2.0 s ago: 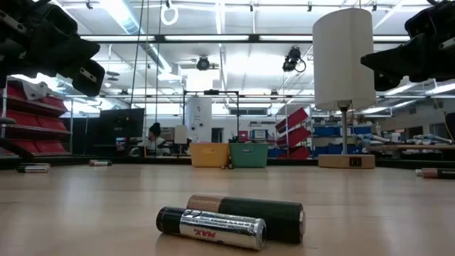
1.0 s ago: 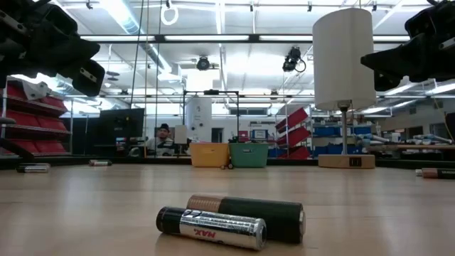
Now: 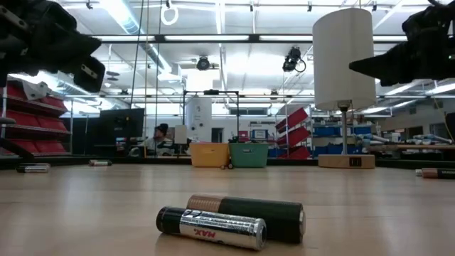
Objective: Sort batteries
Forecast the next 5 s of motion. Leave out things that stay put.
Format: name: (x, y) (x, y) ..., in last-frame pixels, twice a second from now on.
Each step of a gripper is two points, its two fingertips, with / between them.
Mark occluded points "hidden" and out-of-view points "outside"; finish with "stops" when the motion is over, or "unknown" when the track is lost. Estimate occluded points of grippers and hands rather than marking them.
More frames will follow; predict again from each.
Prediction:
black and copper battery: (441, 174) (441, 174) (441, 174) (441, 174) (441, 174) (441, 174) (441, 174) (440, 174) (420, 170) (330, 148) (261, 122)
robot's left gripper: (100, 42)/(98, 41) (115, 23)/(114, 22) (132, 54)/(132, 53) (142, 77)/(142, 75) (143, 111)/(142, 107) (155, 93)/(154, 88) (180, 83)/(180, 77) (186, 97)/(189, 92) (182, 101)/(187, 97) (181, 101)/(186, 99) (180, 102)/(186, 100)
robot's right gripper: (350, 67)/(350, 68) (347, 64)/(347, 65) (339, 64)/(338, 65) (333, 97)/(333, 98) (362, 134)/(364, 134) (433, 154)/(432, 152) outside/(453, 165) outside/(450, 179) (440, 178)/(439, 177) (312, 144)/(312, 144) (259, 121)/(260, 121)

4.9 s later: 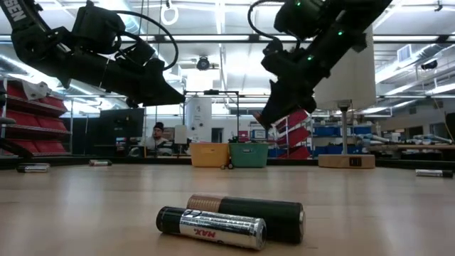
black and copper battery: (263, 121) (252, 126) (243, 129) hidden hidden hidden hidden hidden hidden hidden hidden
robot's left gripper: (180, 102)/(186, 100) (181, 102)/(186, 99) (181, 102)/(186, 100) (178, 111)/(183, 109) (179, 117)/(184, 114) (181, 113)/(185, 109) (185, 97)/(190, 94) stops
robot's right gripper: (261, 122)/(262, 123) (251, 116)/(253, 117) (242, 140)/(244, 140) (246, 139)/(251, 138) (269, 113)/(273, 111) (378, 124)/(378, 122) outside outside outside outside outside

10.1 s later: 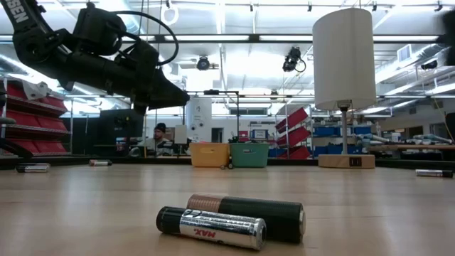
robot's left gripper: (187, 103)/(190, 99) (184, 112)/(187, 108) (183, 114)/(186, 110) (183, 114)/(186, 111) (182, 116)/(185, 113) (181, 118)/(184, 115) (185, 109)/(188, 105) stops
robot's right gripper: outside (288, 126)/(289, 125) (238, 102)/(240, 102) (243, 126)/(247, 126) (244, 123)/(251, 121) (316, 123)/(318, 121) outside outside outside outside outside

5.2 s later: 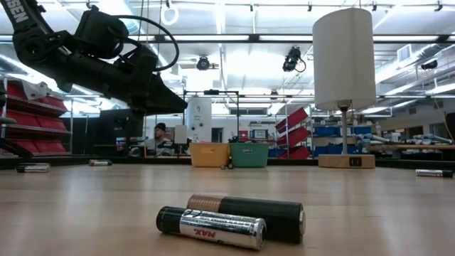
black and copper battery: hidden hidden hidden (283, 105) (244, 116) (242, 137) hidden hidden hidden hidden hidden
small silver and black battery: (223, 167) (223, 167) (223, 167) (223, 167) (223, 167) (223, 167) (223, 167) (223, 167) (219, 167) (213, 166) (207, 166)
robot's left gripper: (185, 111)/(188, 106) (185, 111)/(188, 106) (184, 113)/(187, 108) (182, 119)/(184, 115) (179, 124)/(182, 120) (178, 125)/(181, 121) (178, 125)/(181, 122) (181, 120)/(184, 116) (183, 114)/(186, 110) (181, 120)/(184, 116) (181, 123)/(184, 119)
robot's right gripper: outside outside outside/(452, 159) (250, 93)/(251, 93) (245, 122)/(247, 122) (239, 132)/(243, 132) (226, 134)/(229, 133) (230, 140)/(231, 139) (231, 153)/(231, 153) (223, 157)/(223, 157) (229, 160)/(229, 160)

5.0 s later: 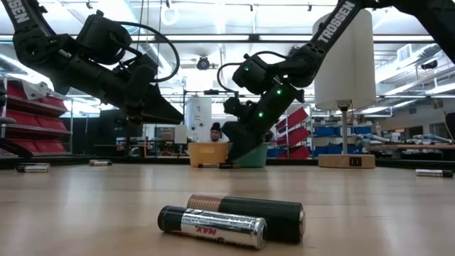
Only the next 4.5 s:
black and copper battery: (229, 166) (258, 166) (288, 167) (317, 167) (298, 156) hidden hidden hidden hidden hidden
robot's left gripper: (181, 123)/(184, 119) (181, 123)/(183, 119) (181, 122)/(183, 118) (181, 122)/(183, 118) (181, 121)/(184, 116) (181, 121)/(184, 116) (181, 121)/(184, 116) (183, 117)/(179, 115) (175, 110)/(155, 103) (149, 136)/(110, 126)
robot's right gripper: (229, 160)/(229, 160) (240, 162)/(240, 162) (288, 147)/(295, 145) (308, 176)/(323, 173) (293, 157)/(294, 157) (244, 116)/(246, 116) (242, 119)/(249, 120) (253, 132)/(250, 133) (273, 100)/(262, 102) (307, 118)/(290, 123)

